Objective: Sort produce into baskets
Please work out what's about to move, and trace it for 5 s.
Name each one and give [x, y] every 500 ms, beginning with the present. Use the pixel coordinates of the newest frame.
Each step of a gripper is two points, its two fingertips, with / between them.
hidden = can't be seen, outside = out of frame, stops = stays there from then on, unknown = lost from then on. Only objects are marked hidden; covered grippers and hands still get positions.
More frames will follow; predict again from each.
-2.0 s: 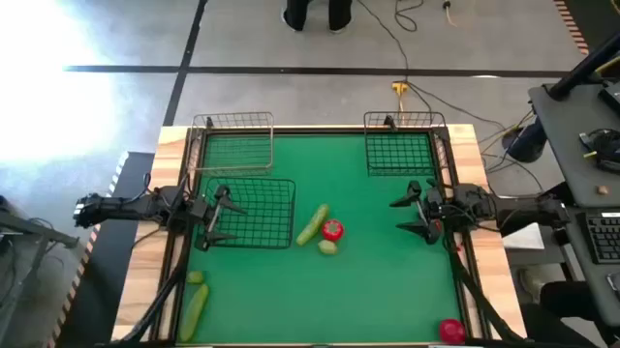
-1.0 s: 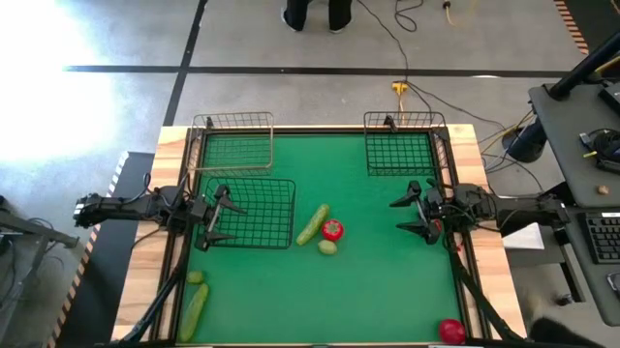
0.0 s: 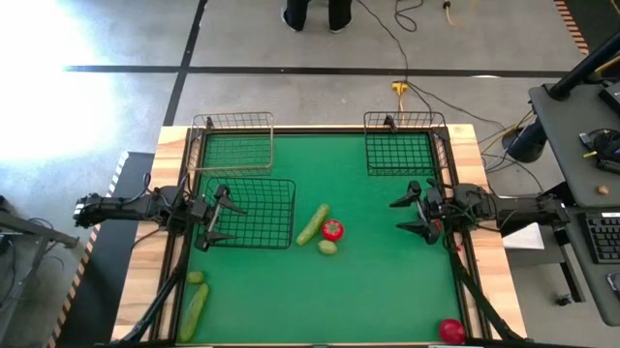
red tomato: [332, 230] [332, 230] [332, 230] [332, 230] [332, 230] [332, 230] [331, 226] [331, 217] hidden [396, 149] [397, 141]
robot's right gripper: [394, 226]/[389, 208] [404, 221]/[393, 203] [393, 214]/[385, 197] [357, 236]/[355, 217] [339, 244]/[339, 220] [334, 239]/[334, 216] [329, 236]/[332, 214] [334, 210]/[339, 195] [390, 143]/[406, 139] [389, 146]/[407, 146] [389, 138]/[407, 136]

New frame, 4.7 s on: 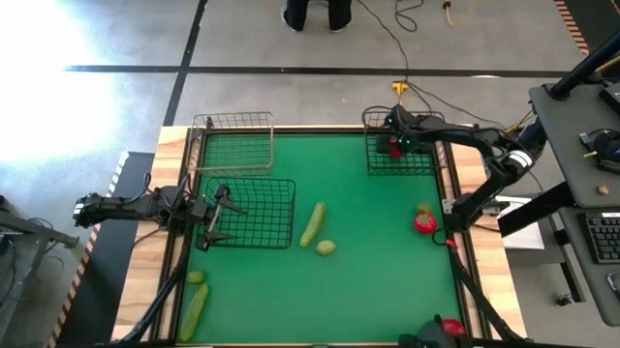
red tomato: [396, 149] [398, 136] [387, 137] [387, 140] [387, 143] [387, 144] [387, 144] hidden hidden hidden hidden
red tomato: [425, 223] [425, 223] [425, 223] [426, 224] [426, 224] [426, 224] [426, 227] [413, 205] [396, 178] [391, 158] [401, 148]
robot's right gripper: [387, 148]/[405, 148] [391, 133]/[410, 131] [384, 146]/[402, 143] [397, 160]/[416, 151] [409, 223]/[424, 208] [424, 237]/[437, 216] [419, 238]/[431, 218] [422, 238]/[433, 221] [401, 227]/[409, 211] [396, 142]/[413, 136] [399, 142]/[415, 141]

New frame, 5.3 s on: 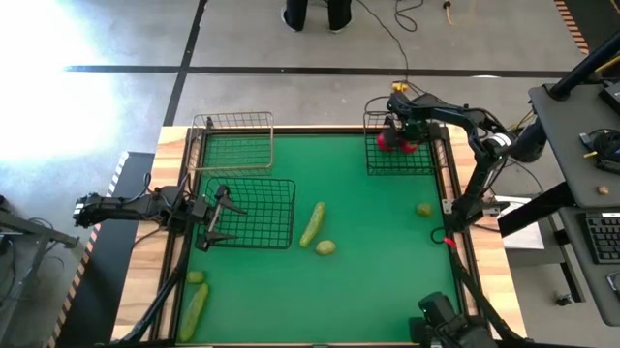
red tomato: hidden [451, 332] [451, 332] [451, 332] [451, 332] [451, 332] [451, 332] [452, 332] [452, 332] [427, 281] [395, 218]
robot's right gripper: [401, 144]/[419, 141] [396, 136]/[417, 133] [358, 183]/[373, 178] [384, 289]/[406, 282] [437, 345]/[464, 335] [443, 341]/[466, 327] [441, 342]/[463, 327] [447, 344]/[466, 330] [446, 345]/[465, 330] [443, 343]/[460, 331] [381, 271]/[397, 261]

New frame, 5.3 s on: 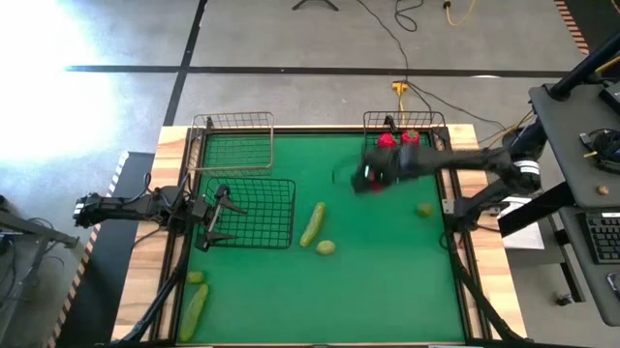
red tomato: [376, 181] [387, 169] [397, 157] hidden hidden [397, 159] stops
robot's left gripper: [246, 216]/[238, 238] [246, 216]/[238, 238] [246, 216]/[238, 238] [246, 216]/[238, 238] [225, 199]/[213, 223] [230, 191]/[217, 213] [293, 182]/[301, 199] [321, 194]/[334, 210] [322, 198]/[336, 213] [310, 210]/[322, 225] [314, 217]/[321, 226]
robot's right gripper: [363, 184]/[380, 179] [387, 142]/[404, 142] [387, 150]/[407, 149] [375, 117]/[397, 108] [344, 186]/[357, 164] [349, 221]/[359, 197] [363, 257]/[369, 231] [374, 289]/[379, 264] [376, 310]/[379, 285] [382, 328]/[383, 301] [382, 327]/[383, 301]

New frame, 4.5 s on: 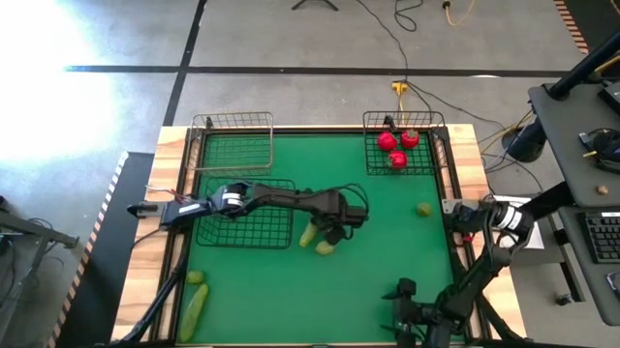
green cucumber: [313, 224] [313, 225] [305, 209] [267, 214] [242, 221] [245, 226] stops
robot's left gripper: [310, 210]/[322, 225] [314, 217]/[321, 226] [338, 207]/[344, 216] [250, 206]/[257, 212] [252, 215]/[257, 222] [247, 214]/[257, 227] [248, 244]/[255, 264] [203, 296]/[215, 313] [189, 300]/[203, 313] [188, 296]/[201, 308] [207, 309]/[210, 318]
robot's right gripper: [382, 328]/[383, 301] [382, 327]/[383, 301] [383, 328]/[384, 302] [376, 320]/[378, 294] [360, 304]/[361, 276] [352, 290]/[355, 262] [343, 281]/[350, 253] [329, 283]/[337, 254] [323, 309]/[325, 280] [320, 313]/[321, 284] [319, 312]/[320, 283]

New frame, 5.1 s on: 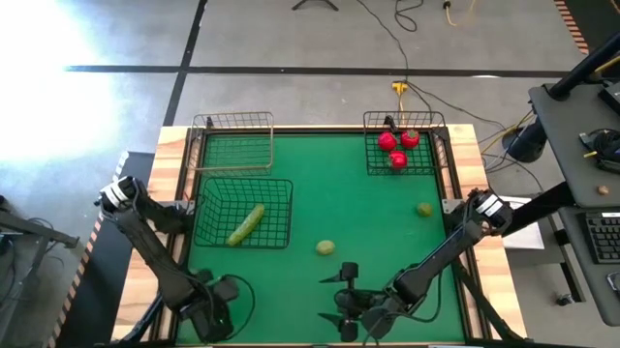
green cucumber: [246, 225] [246, 225] [246, 225] [246, 225] [246, 225] [247, 225] [247, 225] [248, 225] [251, 230] [256, 242] [260, 245]
green cucumber: hidden [242, 238] [242, 199] [236, 211] [239, 210] [239, 211] [239, 211] [241, 209] [245, 214] [258, 220] [268, 216]
black wire basket: [244, 213] [244, 213] [244, 213] [244, 213] [244, 213] [244, 213] [244, 213] [245, 212] [249, 215] [254, 220] [255, 219]
robot's left gripper: [219, 305]/[222, 314] [256, 220]/[260, 230] [250, 187]/[253, 196] [243, 198]/[247, 208] [241, 202]/[249, 218] [212, 270]/[217, 289] [193, 278]/[199, 295] [193, 268]/[194, 285] [194, 266]/[194, 283] [191, 271]/[191, 286] [195, 277]/[195, 292]
robot's right gripper: [319, 312]/[320, 282] [319, 312]/[322, 282] [330, 321]/[333, 292] [330, 318]/[333, 289] [327, 312]/[331, 284] [322, 294]/[326, 268] stops

